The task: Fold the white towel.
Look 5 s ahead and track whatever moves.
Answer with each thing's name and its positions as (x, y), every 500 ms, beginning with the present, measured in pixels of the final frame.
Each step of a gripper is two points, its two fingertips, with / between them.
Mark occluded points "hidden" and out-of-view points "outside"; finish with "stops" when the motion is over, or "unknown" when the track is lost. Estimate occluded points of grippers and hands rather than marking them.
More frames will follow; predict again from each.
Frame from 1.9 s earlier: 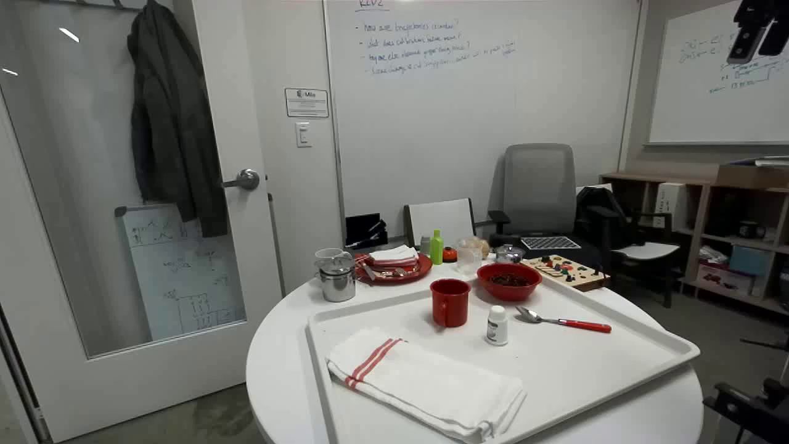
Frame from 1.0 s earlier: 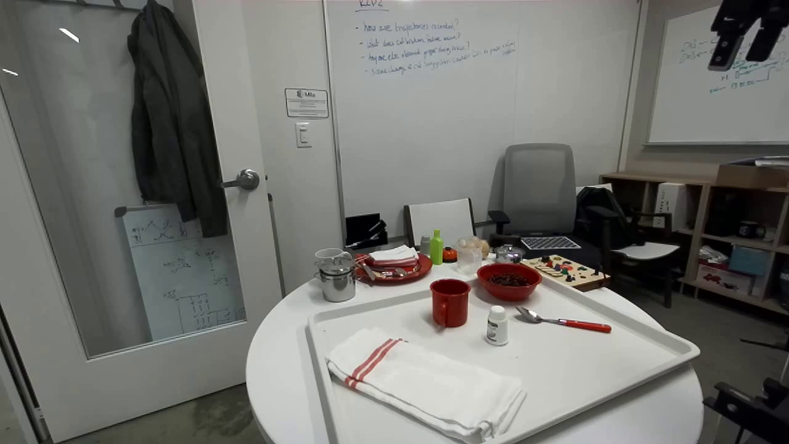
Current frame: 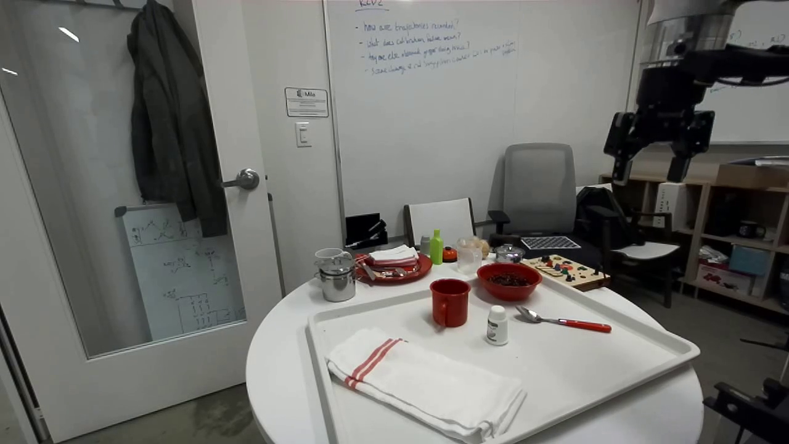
gripper: (671, 181)/(621, 185) (641, 228)/(590, 226) (642, 240)/(591, 243) (625, 251)/(572, 251) (563, 289)/(509, 283) (546, 338)/(489, 329) (528, 377)/(470, 361) (519, 397)/(462, 373) (520, 407)/(465, 379) (504, 411)/(479, 396) (490, 401)/(487, 400)

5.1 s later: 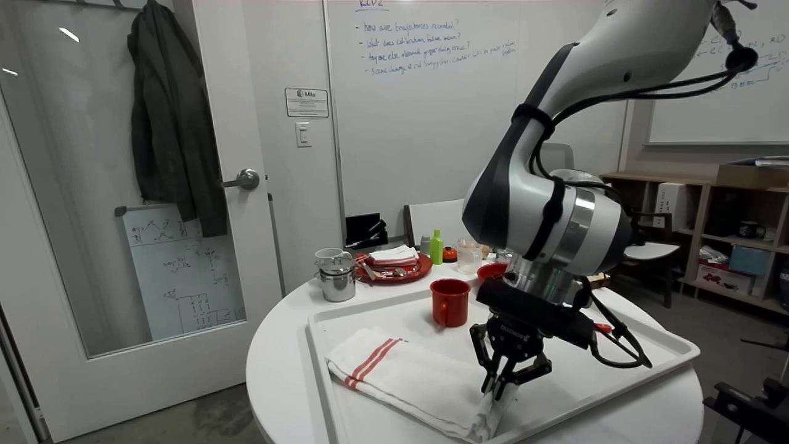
white towel with red stripes: (422, 384) (415, 380) (408, 365) (401, 355) (396, 352) (392, 347) (386, 347) stops
gripper: (489, 400)/(486, 398) (471, 379)/(468, 378) (458, 337)/(456, 337) (447, 308)/(445, 308) (432, 306)/(430, 306) (407, 297)/(405, 297) (384, 306)/(382, 306) (365, 303)/(363, 303) (363, 306)/(352, 305) (373, 305)/(338, 301) (379, 293)/(338, 291)

